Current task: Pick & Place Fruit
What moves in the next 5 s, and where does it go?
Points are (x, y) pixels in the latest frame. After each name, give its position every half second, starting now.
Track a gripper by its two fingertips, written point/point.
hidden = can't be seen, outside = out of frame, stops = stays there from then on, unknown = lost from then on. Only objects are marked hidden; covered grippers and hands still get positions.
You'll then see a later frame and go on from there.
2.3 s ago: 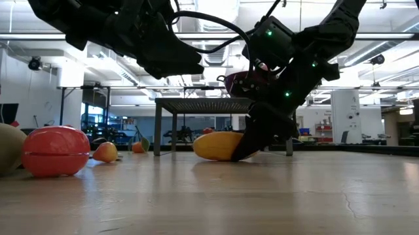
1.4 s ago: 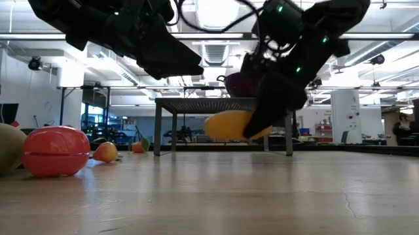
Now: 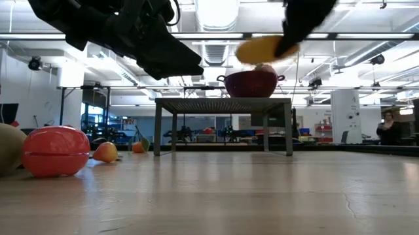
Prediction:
yellow mango: (267, 50) (261, 50) (254, 50) (251, 56) (249, 64) (248, 63) (255, 51) (270, 65) (287, 108) (297, 132) (301, 144)
robot's left gripper: (201, 71)/(200, 61) (200, 73)/(199, 63) (205, 65)/(206, 55) (209, 56)/(211, 46) (209, 56)/(211, 47) (209, 56)/(211, 47) (208, 49)/(211, 40) (180, 49)/(187, 45) (157, 67)/(166, 68) (148, 80)/(156, 82) (147, 85)/(154, 86)
robot's right gripper: (277, 59)/(276, 61) (257, 36)/(260, 36) (256, 52)/(258, 52) (254, 67)/(255, 66) (254, 74)/(254, 73) (255, 72)/(254, 71) (261, 45)/(260, 50) (281, 68)/(276, 75) (298, 115)/(292, 118) (309, 144)/(303, 145) (312, 160)/(305, 159)

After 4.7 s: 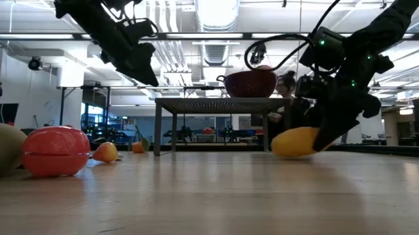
small red-yellow pear: (105, 152) (105, 152) (105, 152) (105, 152) (105, 152) (105, 152) (105, 152) (106, 152) (107, 152) (107, 142) (156, 55)
robot's left gripper: (147, 80)/(156, 82) (147, 85)/(154, 86) (143, 86)/(150, 84) (116, 80)/(111, 73) (103, 122)/(100, 122) (105, 138)/(105, 145) (102, 141)/(102, 150) (105, 148)/(106, 158) (107, 152)/(108, 157) (109, 142)/(110, 145) (160, 61)/(164, 50)
robot's right gripper: (313, 150)/(306, 151) (313, 160)/(303, 158) (308, 139)/(297, 140) (295, 105)/(284, 110) (286, 93)/(277, 99) (285, 92)/(277, 98) (283, 91)/(276, 97) (284, 90)/(275, 97) (283, 90)/(275, 97) (281, 88)/(272, 91) (274, 61)/(265, 56)

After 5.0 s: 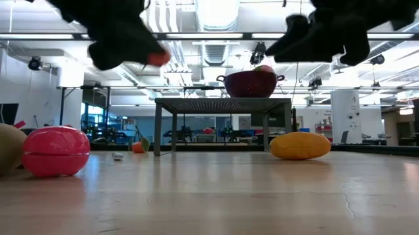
small red-yellow pear: (156, 55) (191, 10) hidden hidden hidden hidden hidden hidden hidden (283, 3) (269, 14)
robot's left gripper: (160, 61)/(164, 50) (199, 8)/outside (236, 6)/outside (269, 7)/outside (285, 2)/outside (285, 3)/outside (285, 3)/outside (284, 4)/outside (280, 13)/outside (219, 28)/(232, 13) (207, 49)/(220, 38)
robot's right gripper: (274, 61)/(265, 56) (277, 18)/(269, 10) (276, 8)/(269, 2) (278, 4)/outside (278, 5)/outside (277, 3)/outside (276, 3)/(271, 0) (276, 3)/(271, 0) (276, 2)/(271, 0) (271, 17)/(271, 15) (255, 32)/(258, 31)

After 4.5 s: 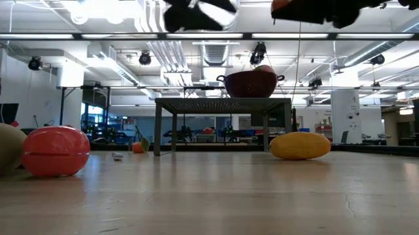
small red-yellow pear: (283, 3) (269, 14) (254, 25) (248, 43) (245, 64) (246, 74) hidden hidden hidden hidden hidden
robot's left gripper: (219, 28)/(232, 13) (207, 49)/(220, 38) (203, 58)/(216, 49) (202, 62)/(215, 53) (202, 61)/(215, 53) (202, 61)/(215, 53) (202, 61)/(215, 53) (202, 61)/(215, 53) (201, 63)/(214, 55) (197, 69)/(208, 64) (181, 51)/(189, 50)
robot's right gripper: (271, 17)/(271, 15) (255, 32)/(258, 31) (248, 29)/(250, 29) (237, 51)/(239, 50) (239, 70)/(242, 69) (241, 80)/(243, 79) (240, 81)/(244, 79) (237, 72)/(242, 71) (249, 45)/(253, 46) (279, 31)/(279, 32) (304, 63)/(304, 63)

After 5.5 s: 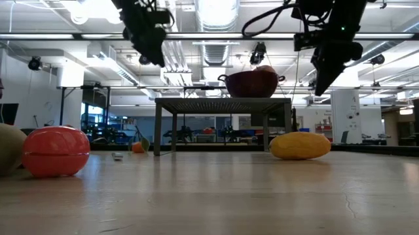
robot's left gripper: (154, 62)/(162, 65) (139, 94)/(144, 96) (133, 108)/(142, 111) (134, 113)/(144, 116) (147, 92)/(149, 96) (138, 94)/(140, 99) (140, 110)/(138, 118) (135, 120)/(134, 127) (138, 123)/(138, 127) (136, 125)/(135, 126) (132, 125)/(132, 126)
robot's right gripper: (317, 96)/(317, 96) (309, 92)/(309, 92) (307, 91)/(307, 91) (307, 91)/(307, 91) (306, 91)/(306, 91) (302, 91)/(302, 91) stops

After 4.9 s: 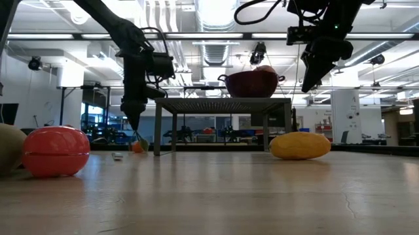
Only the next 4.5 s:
tangerine with stem and leaves: (139, 146) (133, 134) (128, 102) (136, 80) (172, 55) (200, 70) (232, 59) (254, 50) (260, 44) (263, 40)
robot's left gripper: (133, 126)/(133, 126) (129, 113)/(129, 114) (123, 83)/(123, 83) (128, 60)/(128, 60) (157, 36)/(157, 36) (183, 46)/(183, 46) (215, 30)/(215, 30) (233, 28)/(233, 28) (237, 21)/(237, 22) (237, 21)/(237, 22)
robot's right gripper: (303, 92)/(303, 92) (303, 92)/(303, 92) (303, 92)/(303, 92) (295, 88)/(295, 88) (264, 45)/(264, 45) (259, 26)/(256, 31) (257, 18)/(251, 31) (259, 18)/(251, 34) (258, 20)/(252, 33) (255, 25)/(254, 28)

